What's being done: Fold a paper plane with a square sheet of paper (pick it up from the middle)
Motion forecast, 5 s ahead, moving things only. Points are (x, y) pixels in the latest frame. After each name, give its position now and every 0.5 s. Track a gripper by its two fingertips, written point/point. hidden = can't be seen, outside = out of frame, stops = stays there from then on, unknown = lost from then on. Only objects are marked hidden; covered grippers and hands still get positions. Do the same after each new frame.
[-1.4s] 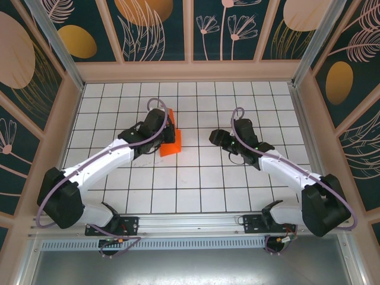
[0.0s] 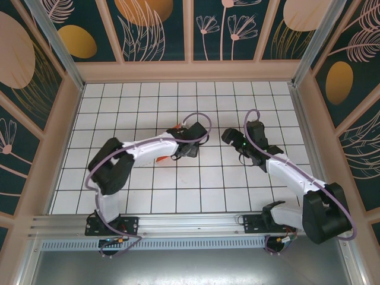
orange paper sheet: (173, 144) (174, 145) (175, 147) (178, 148) (185, 150) (192, 152) (193, 153) (193, 153) (193, 153) (192, 152) (190, 150)
robot's left gripper: (178, 146)/(191, 149) (160, 135)/(181, 133) (127, 151)/(145, 141) (125, 151)/(143, 140) (132, 151)/(150, 140) (157, 146)/(168, 140) (178, 148)/(185, 145) (182, 150)/(188, 147) (186, 152)/(191, 149) (186, 155)/(191, 153) (186, 155)/(190, 153)
robot's right gripper: (226, 135)/(239, 144) (209, 139)/(220, 144) (163, 141)/(169, 142) (159, 151)/(164, 151) (175, 162)/(181, 159) (195, 145)/(206, 147) (207, 156)/(216, 162) (201, 162)/(206, 166) (203, 164)/(205, 166) (202, 164)/(203, 164) (196, 157)/(196, 157)

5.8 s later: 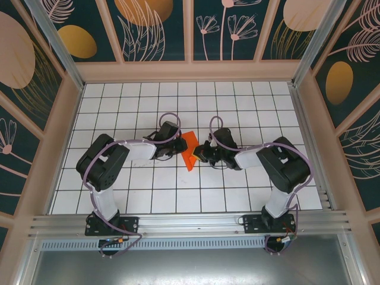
robot's left gripper: (182, 147)/(185, 146) (183, 147)/(185, 146) (183, 146)/(185, 146) (183, 146)/(185, 146) (183, 146)/(184, 146) (183, 146)/(184, 146) (177, 143)/(181, 142) (176, 141)/(179, 140) (181, 145)/(182, 144) stops

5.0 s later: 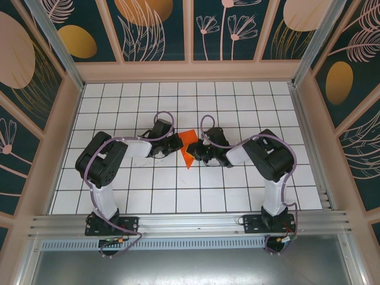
robot's left gripper: (181, 145)/(182, 145) (174, 138)/(175, 137) (184, 146)/(184, 146) (185, 151)/(185, 151) (184, 155)/(184, 155) (183, 155)/(184, 155) (183, 156)/(184, 156) (183, 156)/(184, 155) (183, 153)/(183, 152) (191, 155)/(191, 155) (192, 163)/(193, 163)
robot's right gripper: (186, 151)/(187, 152) (186, 151)/(187, 152) (187, 152)/(188, 152) (188, 153)/(188, 153) (188, 155)/(188, 155) (188, 155)/(188, 155) (193, 151)/(194, 152) (195, 156)/(195, 156) stops

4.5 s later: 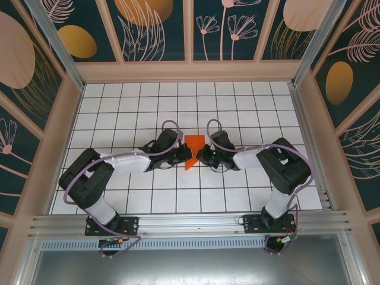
robot's left gripper: (191, 155)/(191, 154) (192, 163)/(193, 163) stops
robot's right gripper: (197, 158)/(197, 158) (197, 157)/(197, 158) (197, 158)/(197, 158) (196, 156)/(196, 156) (201, 155)/(201, 155) (206, 144)/(206, 145) (197, 156)/(197, 156) (201, 150)/(202, 150) (197, 157)/(197, 157) stops

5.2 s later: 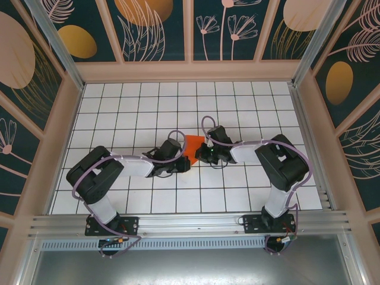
robot's left gripper: (189, 166)/(189, 166) (185, 170)/(185, 170) (181, 173)/(182, 173) (183, 164)/(183, 164) (186, 166)/(186, 166) (186, 166)/(186, 166) (186, 166)/(187, 166) (186, 166)/(187, 166) (186, 166)/(186, 166) (187, 151)/(192, 150) (184, 153)/(188, 152)
robot's right gripper: (196, 157)/(196, 157) (196, 157)/(196, 157) (196, 157)/(196, 157) (197, 158)/(198, 158) (198, 158)/(198, 158) (193, 160)/(193, 160) (191, 162)/(191, 162) (194, 161)/(194, 161) (212, 145)/(212, 145) (206, 145)/(214, 151) (201, 152)/(208, 157)

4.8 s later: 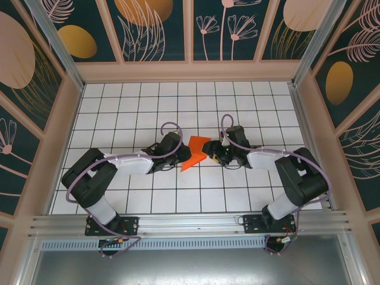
orange paper sheet: (195, 151) (195, 151) (194, 151) (194, 150) (199, 144) (206, 142) (208, 146) (209, 146) (210, 147) (211, 148) (213, 149)
robot's left gripper: (185, 153)/(189, 152) (184, 153)/(188, 152) (184, 154)/(187, 153) (183, 152)/(187, 151) (176, 149)/(189, 147) (177, 139)/(193, 143) (186, 144)/(200, 154) (192, 148)/(202, 158) (197, 149)/(201, 154) (200, 152)/(201, 154) (204, 154)/(205, 155)
robot's right gripper: (202, 150)/(210, 156) (198, 153)/(204, 157) (196, 154)/(200, 157) (196, 152)/(199, 154) (200, 149)/(201, 149) (208, 137)/(208, 138) (208, 145)/(209, 145) (208, 147)/(209, 147) (209, 147)/(209, 147) (207, 143)/(211, 147) (208, 137)/(215, 146)

